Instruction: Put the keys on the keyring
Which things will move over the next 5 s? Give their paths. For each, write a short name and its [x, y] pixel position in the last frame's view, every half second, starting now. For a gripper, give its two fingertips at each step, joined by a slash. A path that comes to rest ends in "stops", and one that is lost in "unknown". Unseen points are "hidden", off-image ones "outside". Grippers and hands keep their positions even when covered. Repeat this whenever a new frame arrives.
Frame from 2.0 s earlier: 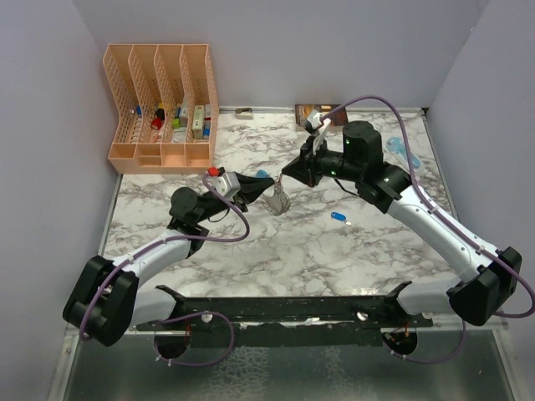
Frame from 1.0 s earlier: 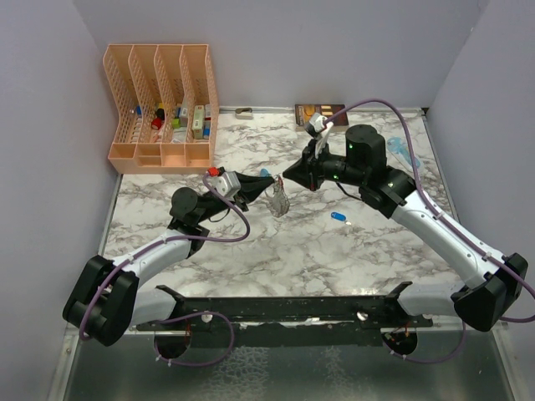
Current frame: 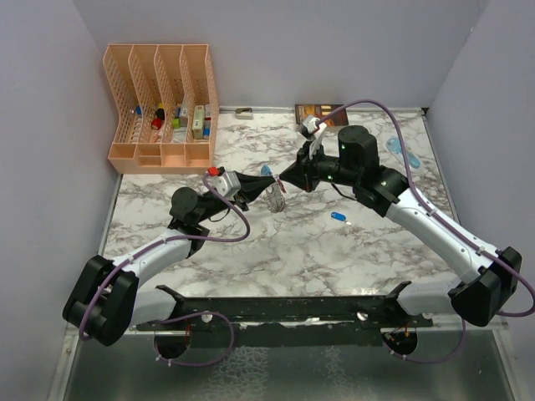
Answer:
metal keyring with blue grip: [273, 190] [274, 190] [275, 192] [275, 192] [275, 192] [275, 192] [276, 190] [267, 187] [254, 186] [243, 187] [232, 179]
key with red tag: [281, 185] [282, 185] [282, 185] [281, 185] [281, 185] [279, 188] [275, 205] [272, 210] stops
robot's left gripper: [274, 178]/[274, 178] [275, 178]/[275, 179] [275, 179]/[275, 179] [275, 179]/[276, 179] [275, 179]/[276, 179] [276, 179]/[276, 180] [276, 179]/[276, 179] [271, 175]/[271, 175] [236, 164]/[237, 164] [234, 169]/[235, 169] [232, 168]/[232, 168]
robot's right gripper: [279, 176]/[280, 175] [279, 176]/[280, 175] [279, 175]/[280, 174] [281, 174]/[282, 173] [281, 174]/[282, 173] [282, 173]/[282, 172] [282, 173]/[283, 173] [292, 179]/[299, 175] [274, 205]/[286, 200] [269, 209]/[278, 206] [271, 214]/[281, 212]

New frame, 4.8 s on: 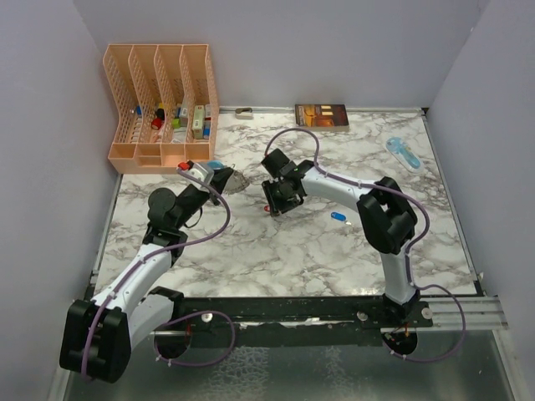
metal keyring with blue grip: [231, 178] [234, 182] [236, 184] [237, 181] [243, 182] [255, 189] [265, 194] [262, 191] [267, 196] stops
key with red tag: [271, 210] [270, 209] [277, 205] hidden [284, 192] [277, 189] [271, 187] [273, 185] [271, 178] stops
robot's left gripper: [232, 168]/[232, 168] [232, 168]/[232, 168] [231, 168]/[231, 168] [240, 170]/[241, 170] [249, 173]/[249, 173] [258, 176]/[258, 177] [260, 176]/[260, 177] [263, 179]/[263, 179] stops
robot's right gripper: [272, 215]/[281, 212] [271, 211]/[279, 209] [278, 211]/[279, 211] [305, 174]/[306, 174] [284, 185]/[285, 185] [279, 179]/[279, 178] [274, 179]/[274, 179] [272, 173]/[272, 172] [275, 168]/[276, 167] [273, 174]/[273, 173] [271, 174]/[272, 173]

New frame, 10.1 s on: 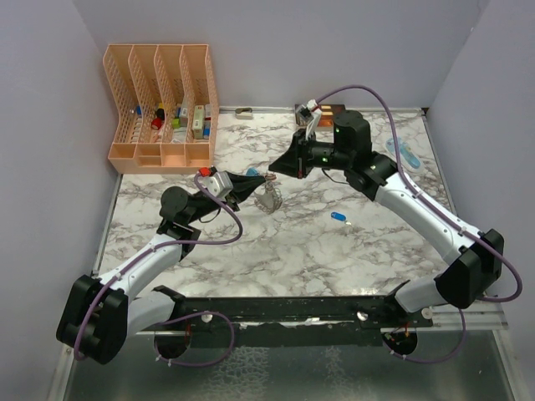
metal keyring with blue grip: [266, 191] [266, 191] [264, 191] [266, 193] [273, 201] [272, 202] [270, 201] [275, 203] [272, 201] [272, 201] [278, 193]
key with red tag: [271, 177] [272, 180] [269, 181] [270, 184] [274, 191] [276, 196] [277, 198] [277, 196] [277, 196] [277, 199] [281, 190]
robot's left gripper: [265, 177]/[265, 178] [265, 177]/[266, 177] [266, 177]/[266, 177] [266, 177]/[267, 177] [271, 185]/[271, 185] [271, 188]/[272, 188] [272, 189]/[272, 189] [273, 188]/[273, 188] [274, 188]/[274, 188] [274, 183]/[275, 185] [268, 168]/[269, 172]
robot's right gripper: [269, 168]/[270, 167] [270, 171]/[270, 170] [270, 174]/[272, 172] [282, 165]/[287, 159] [280, 176]/[281, 172] [277, 188]/[277, 183] [275, 191]/[276, 185] [274, 189]/[274, 183] [273, 187]/[274, 185] [274, 188]/[275, 187] [283, 191]/[284, 190]

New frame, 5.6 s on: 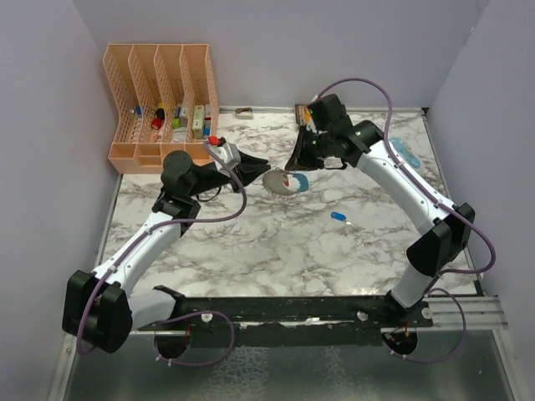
metal keyring with blue grip: [285, 182] [290, 186] [298, 189] [286, 192] [290, 191] [290, 192] [287, 193] [286, 194] [280, 194] stops
key with red tag: [286, 180] [288, 180] [288, 180] [286, 179] [283, 178] [279, 178] [275, 179] [275, 180] stops
robot's left gripper: [269, 162]/[271, 166] [277, 168]/[280, 176] [276, 167]/[278, 177] [281, 173]/[282, 184] [281, 175]/[282, 184] [281, 180]/[282, 181] stops
robot's right gripper: [287, 168]/[288, 168] [296, 170]/[297, 171] [294, 172]/[295, 173] [289, 172]/[290, 173] [283, 171]/[284, 172] [282, 172]/[283, 173] [278, 173]/[279, 174] [277, 174]/[278, 175] [277, 177]/[278, 178] [277, 177]/[278, 178] [278, 177]/[283, 184]

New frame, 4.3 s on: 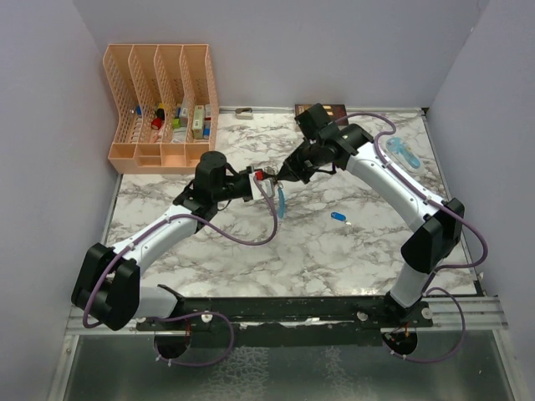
metal keyring with blue grip: [277, 194] [279, 195] [279, 203] [278, 201] [276, 198] [275, 203] [276, 207] [274, 206] [277, 207] stops
robot's left gripper: [277, 177]/[278, 182] [277, 179]/[277, 180] [280, 187]/[280, 187] [277, 184]/[277, 185] [275, 181]/[275, 181] [278, 188]/[277, 189] [276, 187]/[276, 188] [277, 187]/[276, 188] [277, 187]/[277, 188] [278, 187]/[278, 187] [280, 183]/[279, 185]
robot's right gripper: [277, 177]/[278, 178] [278, 177]/[278, 178] [280, 159]/[296, 174] [309, 170]/[315, 163] [290, 185]/[292, 179] [281, 176]/[282, 171] [278, 187]/[280, 183] [279, 190]/[280, 186] [278, 188]/[279, 184] stops

